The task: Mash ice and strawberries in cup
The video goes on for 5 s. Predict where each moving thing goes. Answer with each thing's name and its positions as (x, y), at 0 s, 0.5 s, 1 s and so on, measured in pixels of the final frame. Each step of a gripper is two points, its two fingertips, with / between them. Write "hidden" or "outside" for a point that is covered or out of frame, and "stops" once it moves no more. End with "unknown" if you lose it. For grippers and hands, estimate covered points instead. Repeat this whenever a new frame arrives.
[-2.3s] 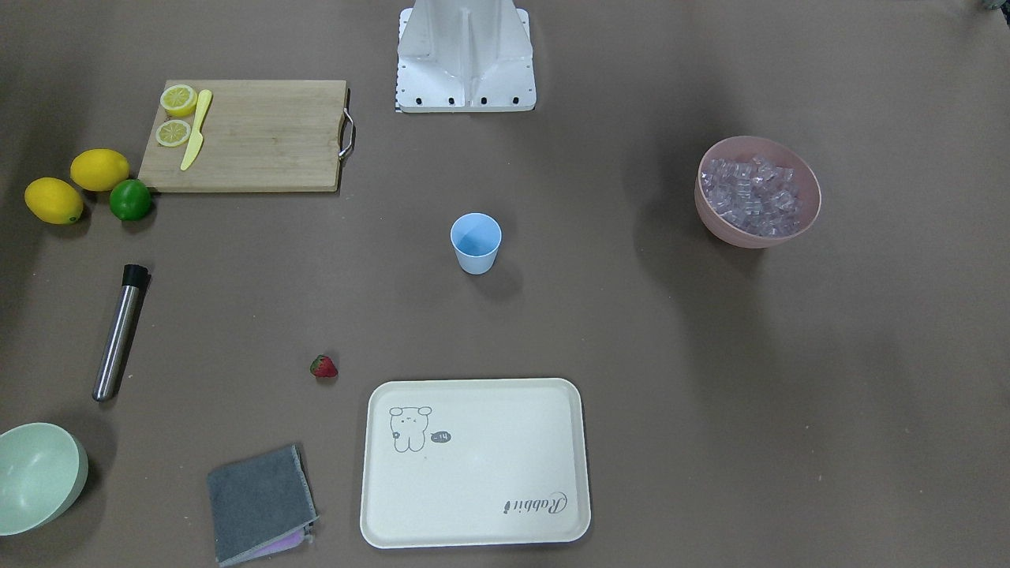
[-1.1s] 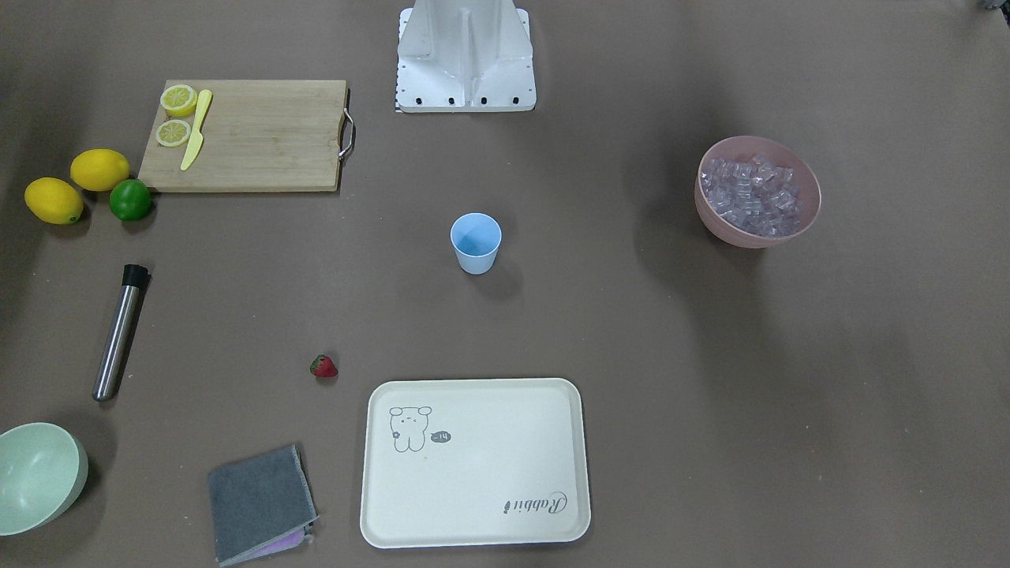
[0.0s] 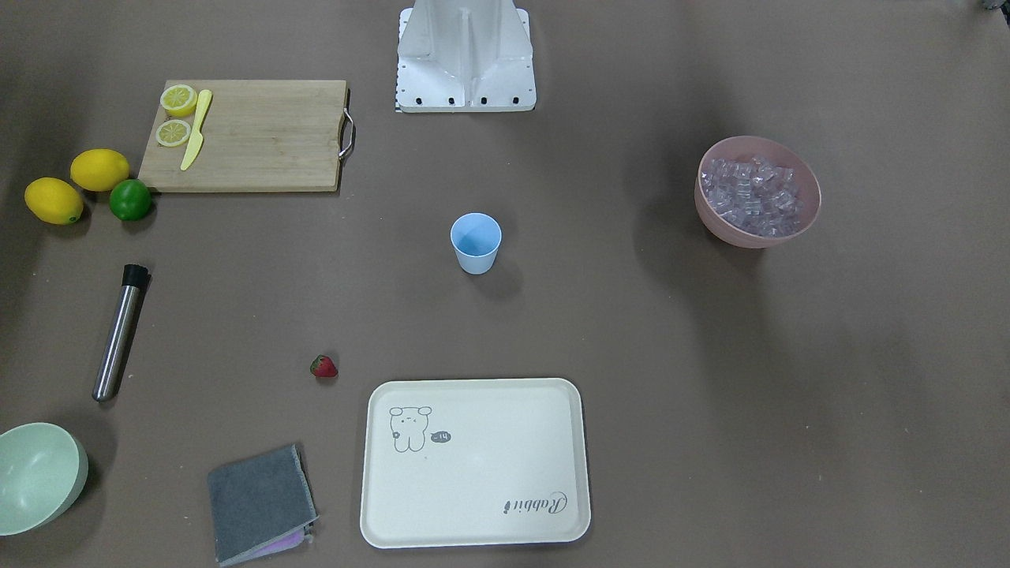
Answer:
robot's left gripper: outside outside outside outside outside/(972, 201) (934, 225)/(868, 207) (833, 208)/(775, 187) (772, 206)/(720, 183) (760, 215)/(716, 193) (754, 228)/(711, 206) (755, 223)/(712, 198)

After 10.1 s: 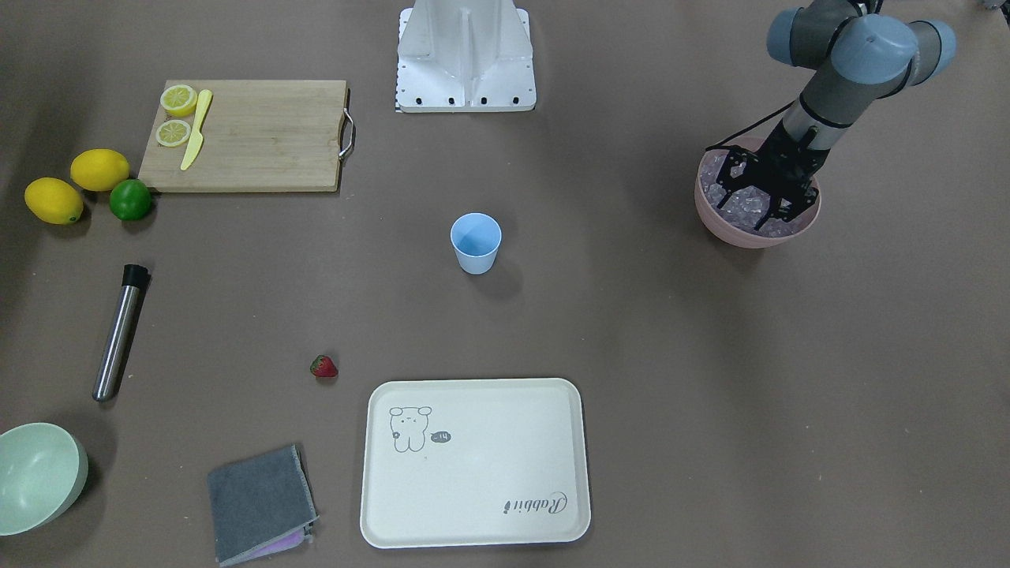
robot's left gripper: (754, 223)/(722, 204) (769, 221)/(736, 202) (788, 211)/(759, 193) (773, 202)/(770, 200) (780, 205)/(767, 197) (787, 204)/(751, 180) (776, 202)/(742, 179) (774, 206)/(740, 184) (773, 211)/(739, 190) (765, 218)/(731, 197) (764, 220)/(730, 198)

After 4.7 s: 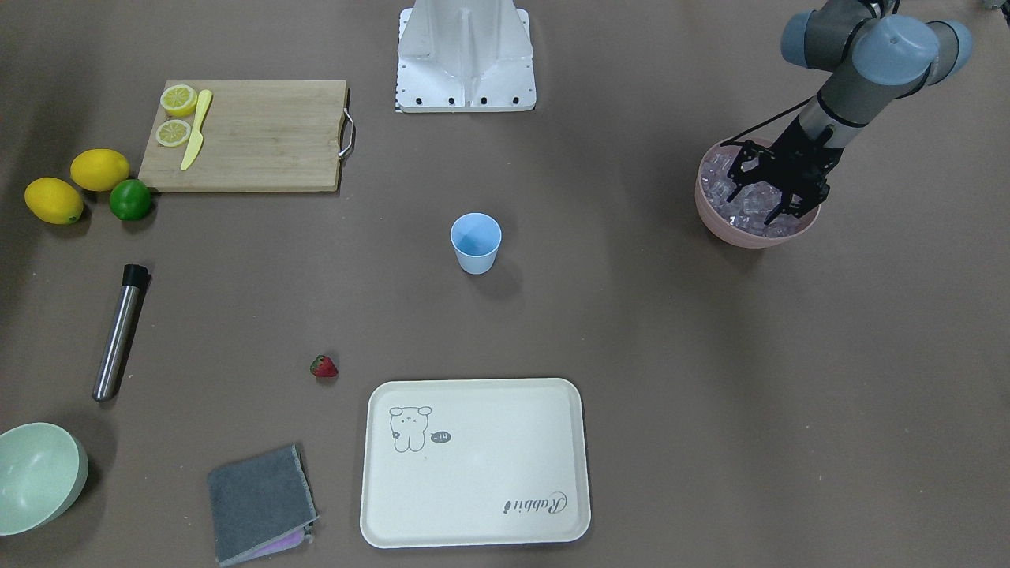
clear ice cube: (751, 207) (751, 207) (751, 207) (751, 207) (751, 207) (750, 208) (750, 208) (750, 201) (758, 195) (680, 195) (577, 195)
robot's left gripper: (764, 220)/(731, 199) (765, 219)/(732, 198) (770, 220)/(736, 199) (765, 218)/(739, 203) (759, 216)/(739, 204) (760, 216)/(737, 202) (754, 214)/(740, 205) (755, 207)/(742, 198) (764, 201)/(750, 192) (697, 218)/(683, 207) (555, 204)/(541, 193)

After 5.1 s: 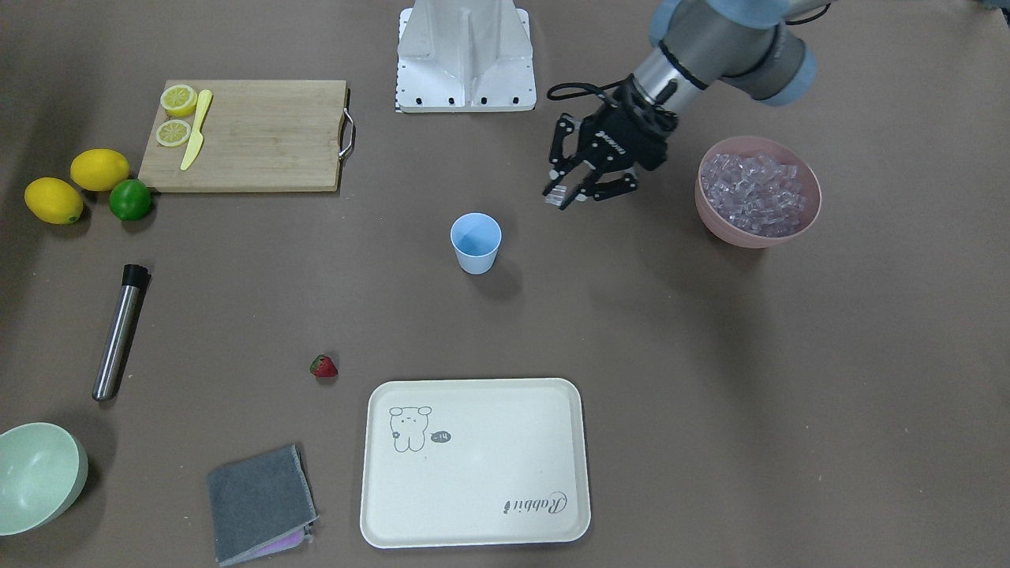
clear ice cube: (555, 196) (527, 207) (499, 219) (475, 229) hidden hidden hidden hidden hidden hidden hidden
robot's left gripper: (526, 201)/(512, 190) (483, 217)/(469, 207) (486, 235)/(472, 225) (487, 238)/(461, 220) (535, 244)/(485, 213) (683, 219)/(630, 189) (771, 193)/(719, 162) (803, 191)/(756, 157) (800, 196)/(758, 160) (797, 184)/(759, 149) (792, 181)/(757, 148)

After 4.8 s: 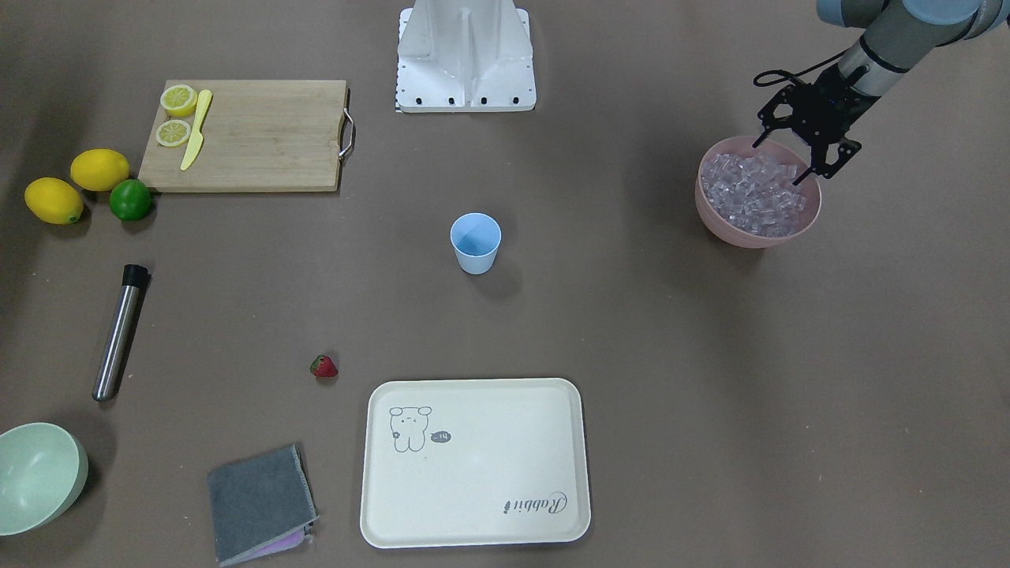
clear ice cube: (762, 169) (762, 169) (762, 169) (762, 169) (763, 169) (764, 170) (765, 171) (748, 180) (661, 192) (547, 202) (486, 194)
robot's left gripper: (794, 182)/(758, 147) (789, 184)/(758, 153) (789, 184)/(758, 155) (783, 185)/(753, 156) (776, 185)/(752, 160) (771, 178)/(761, 169) (770, 175)/(760, 165) (762, 181)/(752, 170) (685, 209)/(673, 197) (538, 206)/(526, 195) (488, 208)/(475, 198)

